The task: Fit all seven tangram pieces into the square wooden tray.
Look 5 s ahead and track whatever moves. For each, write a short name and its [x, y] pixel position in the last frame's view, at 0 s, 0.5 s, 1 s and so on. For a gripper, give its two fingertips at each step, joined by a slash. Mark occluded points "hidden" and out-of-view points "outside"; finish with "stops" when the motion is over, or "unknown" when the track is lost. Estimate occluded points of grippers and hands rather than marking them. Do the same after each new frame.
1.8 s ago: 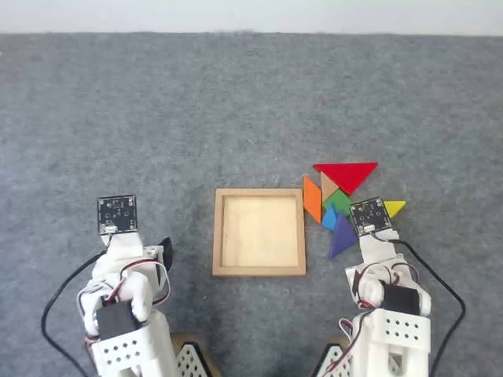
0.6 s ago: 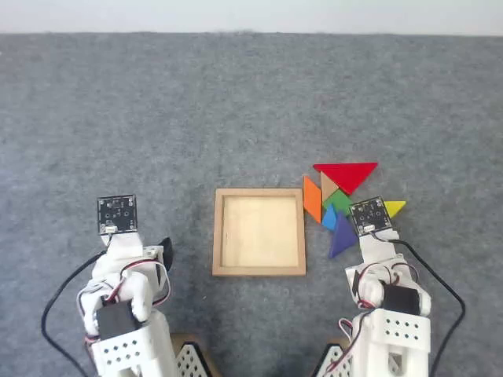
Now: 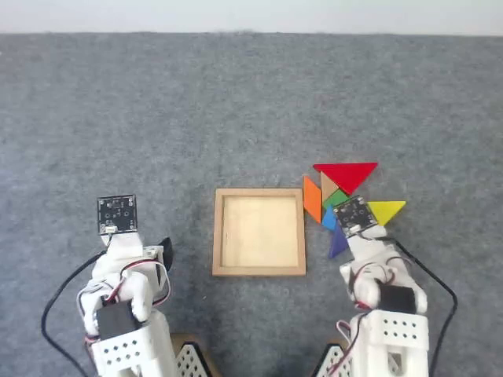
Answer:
large yellow triangle: [375, 218] [375, 218] [375, 218] [375, 218] [376, 217] [381, 217] [386, 216] [390, 216] [390, 215] [390, 214] [387, 210]
right gripper: [357, 251]/[368, 247] [395, 228]/[409, 225] [373, 191]/[392, 190] [364, 179]/[387, 182] [363, 184]/[391, 190] [365, 194]/[399, 200] [367, 203]/[407, 209] [367, 207]/[411, 216] [366, 194]/[403, 211] [372, 190]/[407, 210] [377, 191]/[410, 209]

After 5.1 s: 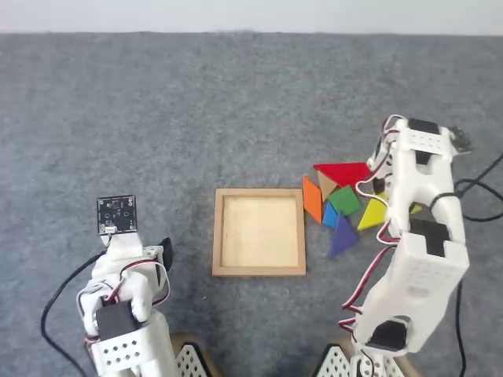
large yellow triangle: [387, 209] [386, 208] [386, 209] [387, 209] [386, 209] [383, 206] [380, 204] [376, 202] stops
large red triangle: [347, 174] [347, 174] [347, 174] [347, 174] [347, 174] [347, 174] [346, 174] [344, 172] [339, 167] stops
right gripper: [377, 191]/[409, 209] [367, 191]/[404, 207] [374, 188]/[409, 208] [380, 185]/[413, 209] [383, 184]/[415, 208] [381, 184]/[413, 207] [377, 184]/[410, 206] [366, 183]/[403, 206] [354, 181]/[394, 205] [354, 183]/[393, 204] [358, 176]/[394, 195]

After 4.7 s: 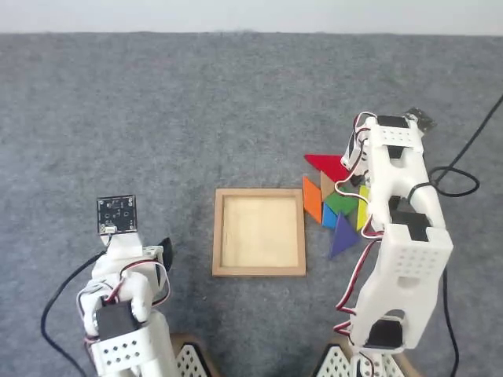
large yellow triangle: [375, 200] [375, 200] [375, 200] [375, 200] [375, 200] [375, 198] [376, 195] [384, 192] [404, 188] [416, 184] [413, 175]
right gripper: [355, 184]/[394, 204] [360, 171]/[395, 189] [363, 163]/[395, 178] [357, 174]/[393, 189] [352, 185]/[391, 200] [354, 185]/[390, 199] [356, 185]/[389, 198] [367, 186]/[398, 194] [392, 188]/[419, 184] [404, 173]/[433, 183] [398, 152]/[430, 188]

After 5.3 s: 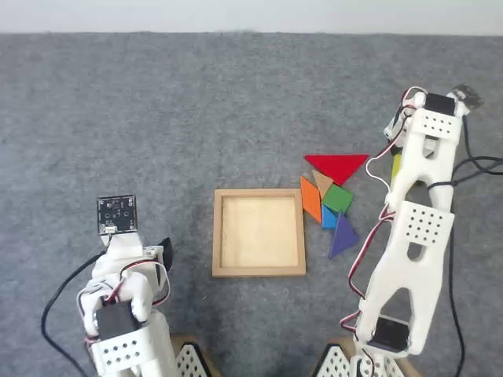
large yellow triangle: [409, 169] [386, 157] [364, 145] [321, 174] [285, 202] [268, 210] [260, 208] stops
right gripper: [395, 154]/[420, 185] [374, 152]/[399, 164] [354, 150]/[378, 143] [309, 183]/[329, 163] [269, 222]/[285, 191] [255, 231]/[272, 199] [254, 220]/[275, 194] [250, 214]/[275, 192] [256, 206]/[283, 186] [297, 187]/[324, 168] [347, 166]/[371, 149]

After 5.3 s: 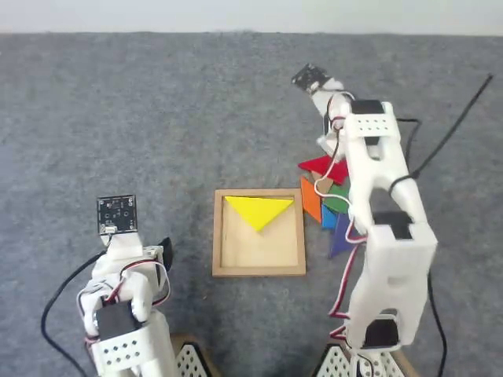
large red triangle: [332, 165] [340, 170] [354, 179] [356, 180] [368, 184] [394, 192] [414, 207] [425, 218] [430, 228] [430, 225] [430, 223]
right gripper: [343, 162]/[365, 148] [349, 162]/[365, 152] [413, 182]/[429, 176] [381, 160]/[398, 152] [361, 154]/[380, 145] [382, 176]/[402, 168] [417, 186]/[436, 180] [424, 212]/[444, 207] [410, 227]/[437, 217] [407, 226]/[448, 223] [403, 229]/[446, 228]

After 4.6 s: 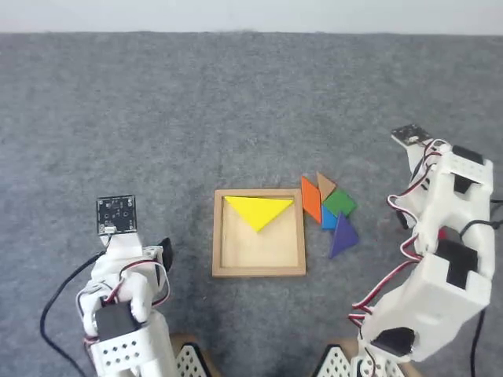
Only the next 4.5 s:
large red triangle: [431, 224] [430, 222] hidden [414, 215] [410, 203] [409, 200] stops
right gripper: [406, 228]/[450, 228] [402, 229]/[445, 228] [408, 223]/[445, 225] [406, 203]/[438, 220] [391, 179]/[428, 196] [382, 186]/[431, 206] [383, 185]/[428, 205] [383, 184]/[424, 204] [378, 185]/[419, 204] [373, 185]/[414, 204]

